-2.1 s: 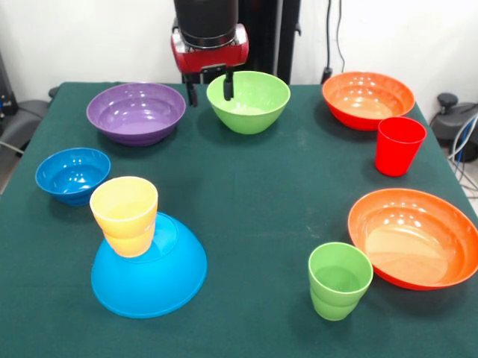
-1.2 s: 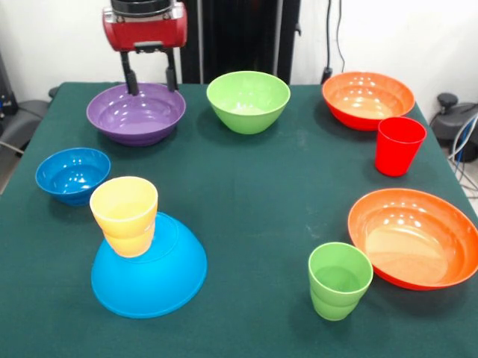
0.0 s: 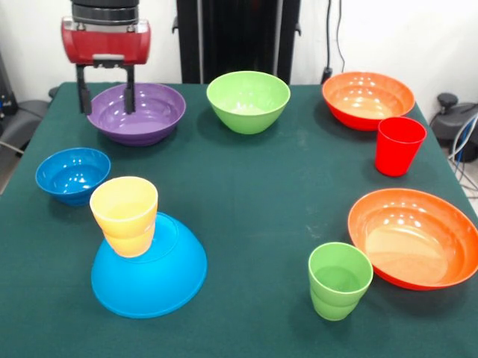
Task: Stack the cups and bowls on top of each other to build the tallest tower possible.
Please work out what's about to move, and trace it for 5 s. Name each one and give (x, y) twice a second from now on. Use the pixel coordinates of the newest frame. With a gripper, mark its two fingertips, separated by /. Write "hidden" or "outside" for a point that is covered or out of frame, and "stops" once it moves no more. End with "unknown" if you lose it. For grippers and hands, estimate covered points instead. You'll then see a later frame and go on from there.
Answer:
gripper: (129, 111)/(98, 112) (112, 128)/(79, 128) (127, 147)/(96, 148) (145, 154)/(116, 158) (144, 154)/(116, 157) (145, 155)/(118, 157) (135, 154)/(108, 156) (115, 149)/(86, 149) (117, 155)/(89, 156) (124, 160)/(97, 162) (120, 163)/(93, 164)

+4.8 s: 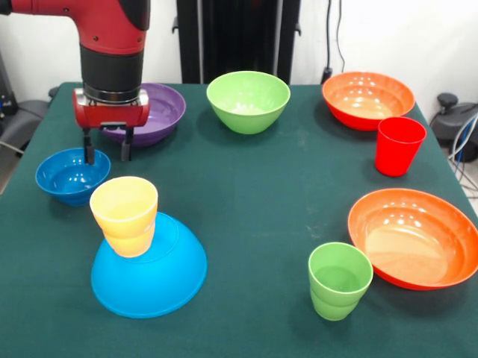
small dark blue bowl: (73, 176) (68, 177) (65, 177) (61, 178) (50, 167) (14, 114) (17, 101) (62, 113) (90, 107) (87, 107) (92, 124)
gripper: (125, 161)/(98, 162) (110, 166)/(84, 166) (108, 173)/(83, 174) (98, 174)/(98, 174) (94, 169)/(94, 169) (59, 115)/(59, 115) (54, 86)/(54, 86) (117, 102)/(117, 102) (150, 92)/(150, 92) (146, 87)/(146, 87) (145, 111)/(145, 111)

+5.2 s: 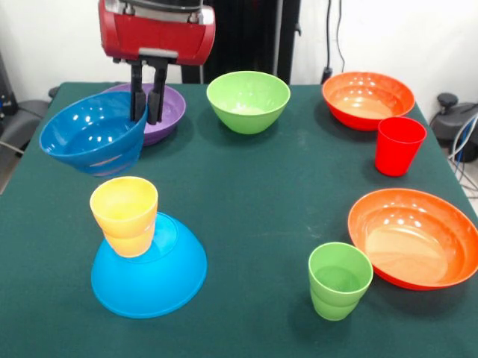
small dark blue bowl: (96, 133) (101, 145) (104, 147) (108, 148) (110, 157) (104, 161) (98, 163) (102, 164) (103, 164) (105, 172) (108, 176)
gripper: (147, 121)/(147, 121) (149, 134)/(149, 134) (150, 136)/(150, 136) (157, 138)/(157, 138) (159, 146)/(159, 146) (155, 149)/(155, 149) (147, 155)/(147, 155) (149, 155)/(149, 155) (152, 155)/(152, 155) (155, 163)/(155, 163) (157, 165)/(157, 165)

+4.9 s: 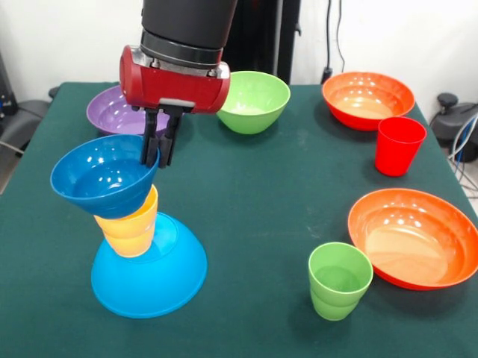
small dark blue bowl: (107, 176) (112, 176) (116, 176) (113, 168) (108, 163) (101, 159) (100, 159) (101, 162) (101, 165) (110, 165) (115, 165)
gripper: (157, 165)/(157, 165) (164, 166)/(164, 166) (166, 167)/(166, 167) (161, 160)/(161, 160) (155, 156)/(155, 156) (147, 153)/(147, 153) (147, 153)/(147, 153) (148, 155)/(148, 155) (148, 158)/(148, 158) (154, 158)/(154, 158) (164, 157)/(164, 157)

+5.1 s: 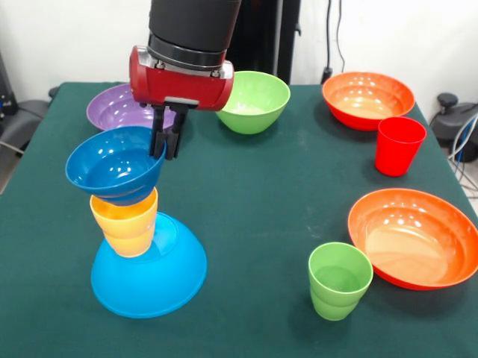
small dark blue bowl: (116, 166) (125, 166) (132, 166) (133, 163) (128, 160) (119, 157) (106, 157) (102, 166) (103, 174) (108, 174) (116, 178)
gripper: (164, 157)/(164, 157) (170, 158)/(170, 158) (179, 158)/(179, 158) (179, 155)/(179, 155) (175, 153)/(175, 153) (167, 152)/(167, 152) (149, 148)/(149, 148) (150, 158)/(150, 158) (152, 165)/(152, 165) (157, 165)/(157, 165) (168, 165)/(155, 163)

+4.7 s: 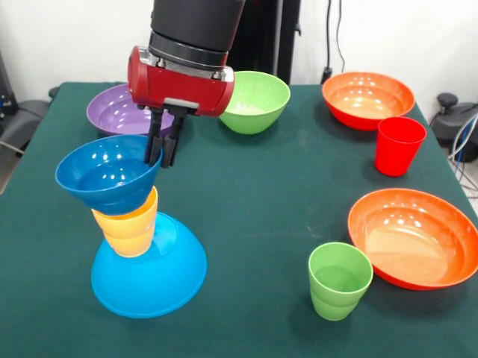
small dark blue bowl: (110, 175) (119, 180) stops
gripper: (160, 165)/(160, 165) (177, 163)/(141, 158) (173, 155)/(139, 150) (178, 148)/(143, 142) (188, 105)/(150, 98) (255, 54)/(210, 48) (314, 49)/(269, 47) (329, 71)/(287, 70) (327, 114)/(286, 115) (301, 128)/(261, 127) (298, 143)/(257, 142)

